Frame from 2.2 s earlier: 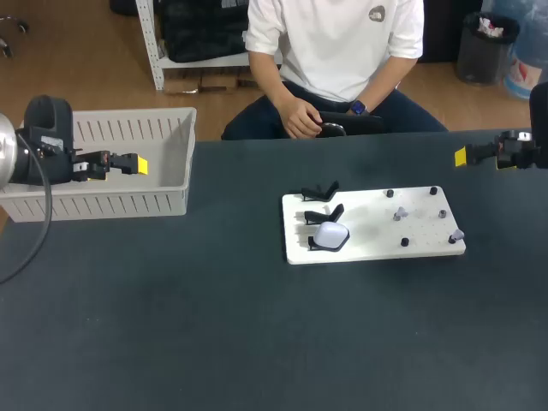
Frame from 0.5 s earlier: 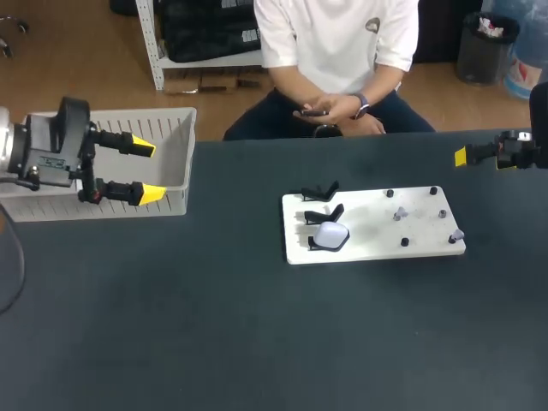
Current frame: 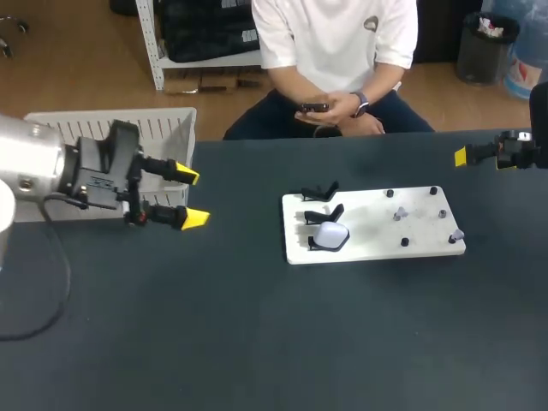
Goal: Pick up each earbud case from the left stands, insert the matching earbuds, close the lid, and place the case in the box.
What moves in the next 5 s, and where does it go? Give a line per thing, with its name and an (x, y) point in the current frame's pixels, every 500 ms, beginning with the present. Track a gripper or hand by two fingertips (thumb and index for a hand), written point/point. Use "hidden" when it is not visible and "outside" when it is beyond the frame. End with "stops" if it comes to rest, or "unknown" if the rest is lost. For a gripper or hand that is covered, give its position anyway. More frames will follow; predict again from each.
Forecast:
hand on the right: (308, 101)/(296, 115) (309, 102)/(297, 114) (310, 102)/(298, 114) (311, 103)/(298, 114) (320, 102)/(298, 114) (326, 102)/(299, 114) stops
robot's left gripper: (195, 179)/(203, 215) (246, 198)/(255, 235) (264, 203)/(275, 239) (290, 213)/(300, 252) (310, 217)/(320, 254) (316, 223)/(324, 252) (321, 229)/(326, 250) (327, 231)/(331, 249) (331, 231)/(334, 245) stops

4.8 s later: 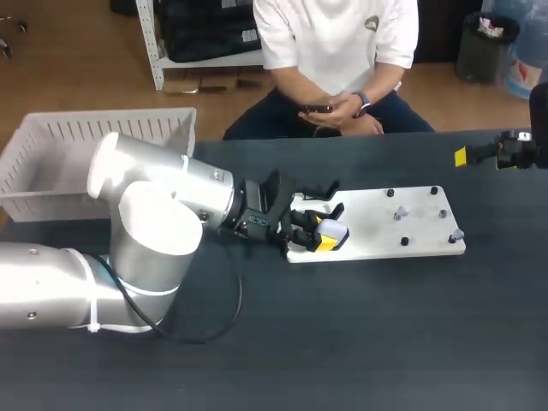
lavender earbud case: (331, 232) (329, 222) (334, 190) (349, 182) (364, 173) (371, 171) (371, 170) (356, 163) (352, 159) (358, 160) (366, 159)
robot's left gripper: (331, 233)/(333, 242) (329, 222)/(331, 232) (336, 191)/(338, 201) (353, 169)/(355, 180) (368, 166)/(370, 177) (371, 172)/(373, 183) (372, 175)/(373, 187) (360, 165)/(361, 175) (357, 161)/(358, 171) (363, 162)/(364, 172) (372, 161)/(374, 171)
robot's right gripper: (460, 161)/(498, 164) (460, 161)/(498, 164) (441, 166)/(479, 165) (408, 179)/(445, 175) (389, 185)/(426, 179) (388, 180)/(424, 174) (390, 175)/(425, 169) (419, 177)/(456, 172) (446, 205)/(488, 198) (451, 225)/(498, 216) (451, 233)/(498, 218)

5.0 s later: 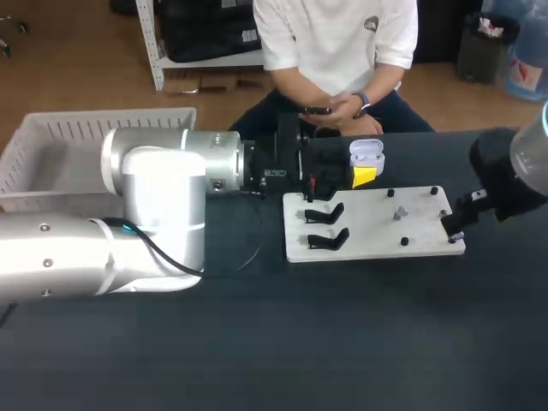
lavender earbud: (457, 235) (457, 235) (457, 235) (457, 235) (457, 235) (457, 235) hidden hidden hidden hidden (458, 178)
robot's right gripper: (451, 233)/(498, 218) (441, 250)/(488, 229) (440, 249)/(483, 228) (453, 245)/(474, 236) (455, 243)/(474, 235) (454, 243)/(471, 236) (452, 243)/(470, 236) (455, 242)/(469, 236) (459, 241)/(467, 238) (462, 225)/(471, 221) (457, 195)/(466, 191)

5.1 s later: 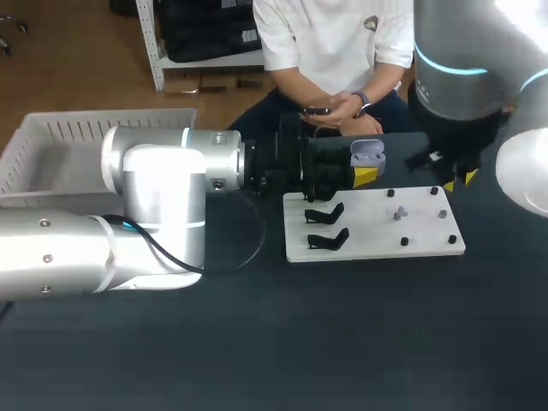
lavender earbud: (458, 178) (462, 175) (453, 175) (440, 175) (437, 168) (412, 137) (391, 136) (373, 146) (368, 152) stops
robot's right gripper: (453, 185)/(463, 180) (457, 182)/(467, 179) (451, 180)/(463, 181) (437, 178)/(447, 183) (438, 174)/(448, 178) (412, 142)/(422, 145) (393, 141)/(402, 143) (375, 146)/(384, 149) (370, 151)/(379, 154) stops

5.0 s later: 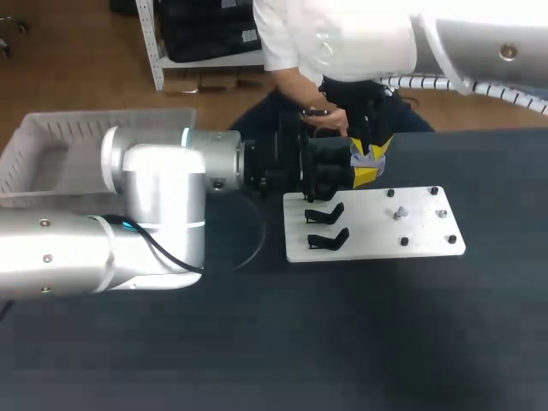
robot's right gripper: (372, 155)/(380, 158) (374, 155)/(383, 158) (373, 157)/(381, 160) (373, 161)/(382, 163) (366, 156)/(385, 162) (352, 148)/(403, 161) (372, 166)/(438, 180) (380, 166)/(445, 186) (402, 201)/(462, 224) (397, 222)/(450, 242) (394, 222)/(446, 243)

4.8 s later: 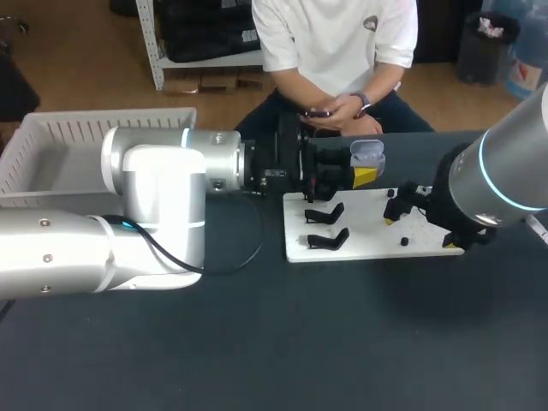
lavender earbud case: (367, 159) (360, 157) (341, 153) (333, 152) stops
lavender earbud: (374, 158) (366, 154) (348, 150) (341, 148) stops
black smartphone: (318, 114) (323, 117) (340, 77) (338, 73) hidden hidden hidden hidden hidden hidden hidden
hand on the left: (377, 124)/(382, 134) (377, 124)/(382, 134) (378, 125)/(382, 134) (378, 125)/(383, 134) (378, 125)/(383, 134) (378, 125)/(383, 133) (378, 125)/(383, 133) (378, 125)/(383, 133) (368, 122)/(372, 132) (327, 117)/(329, 132) (323, 135)/(325, 144)
hand on the right: (321, 108)/(301, 117) (337, 109)/(307, 120) (352, 62)/(326, 88) (352, 71)/(335, 91) (357, 109)/(352, 119) (354, 112)/(348, 122) (354, 114)/(348, 123) (355, 113)/(348, 123) (348, 109)/(342, 121) (325, 107)/(322, 122) (331, 129)/(325, 139)
robot's left gripper: (372, 161)/(374, 171) (365, 159)/(367, 168) (345, 155)/(347, 165) (339, 153)/(340, 163) stops
robot's right gripper: (394, 222)/(445, 243) (395, 222)/(446, 243) (397, 216)/(446, 235) (389, 214)/(431, 228) (389, 215)/(417, 224) (391, 217)/(415, 224) (393, 215)/(413, 222) (395, 216)/(410, 221) stops

